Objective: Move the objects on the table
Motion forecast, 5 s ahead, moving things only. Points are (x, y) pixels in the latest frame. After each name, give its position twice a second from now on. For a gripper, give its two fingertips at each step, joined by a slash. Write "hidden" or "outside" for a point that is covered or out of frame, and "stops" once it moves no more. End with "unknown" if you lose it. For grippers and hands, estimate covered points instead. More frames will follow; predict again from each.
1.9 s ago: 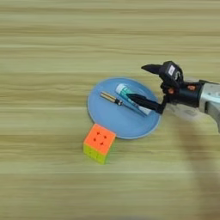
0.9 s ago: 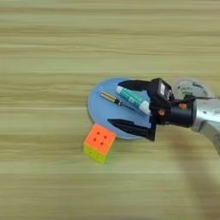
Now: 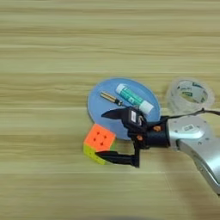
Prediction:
orange and yellow puzzle cube: (99, 144) (99, 144) (97, 145) (94, 146) (94, 146) (93, 147) (99, 108) (110, 75) (116, 83) (115, 102) (115, 107)
black robot gripper: (101, 116)/(95, 153) (100, 126)/(95, 164) (99, 129)/(95, 163) (98, 131)/(93, 161) (96, 131)/(90, 160) (94, 131)/(87, 159) (104, 95)/(91, 117) (118, 64)/(100, 80) (122, 71)/(106, 88) (121, 90)/(106, 108) (120, 87)/(104, 106)

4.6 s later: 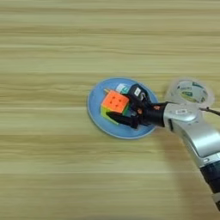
black robot gripper: (121, 95)/(106, 113) (120, 85)/(104, 105) (119, 76)/(102, 96) (124, 65)/(104, 84) (149, 46)/(125, 62) (178, 37)/(151, 49) (206, 49)/(179, 60) (216, 66)/(192, 76) (208, 81)/(188, 89) (206, 82)/(191, 88) (206, 82)/(193, 87)

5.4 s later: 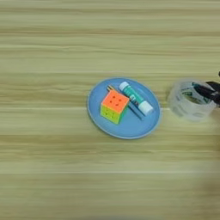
orange and yellow puzzle cube: (115, 107) (115, 107) (115, 107) (115, 107) (115, 107) (115, 107) (115, 107) (115, 107) (115, 107) (115, 108) (117, 111)
blue plate: (124, 108) (124, 108) (124, 108) (124, 108) (124, 108) (124, 108) (124, 108) (124, 108) (124, 108) (124, 109) (126, 113)
roll of clear tape: (192, 100) (197, 100) (203, 100) (205, 100) stops
black robot gripper: (206, 82)/(194, 87) (212, 82)/(200, 87) (218, 82)/(206, 86) (214, 76)/(201, 83) (205, 67)/(187, 78) (195, 58)/(174, 73) (173, 72)/(157, 94) (155, 84)/(145, 111) (144, 91)/(136, 120) (136, 96)/(131, 126) (134, 101)/(132, 133)

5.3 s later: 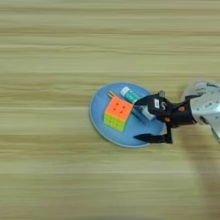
orange and yellow puzzle cube: (118, 114) (124, 123) (127, 128) (127, 130) (123, 128) (123, 127) (122, 127) (122, 127) (122, 127) (120, 123) (119, 120)
blue plate: (127, 115) (133, 124) (136, 129) (137, 130) stops
gold-handled screwdriver: (127, 108) (132, 116) (135, 120) stops
green and white glue stick: (138, 103) (144, 112) (147, 116) stops
black robot gripper: (133, 104)/(133, 137) (136, 113)/(139, 149) (139, 117)/(143, 157) (140, 115)/(144, 155) (135, 97)/(134, 131) (137, 99)/(137, 133) (136, 103)/(134, 135) (130, 108)/(123, 136) (128, 112)/(120, 141) (127, 114)/(117, 139) (125, 115)/(115, 137)

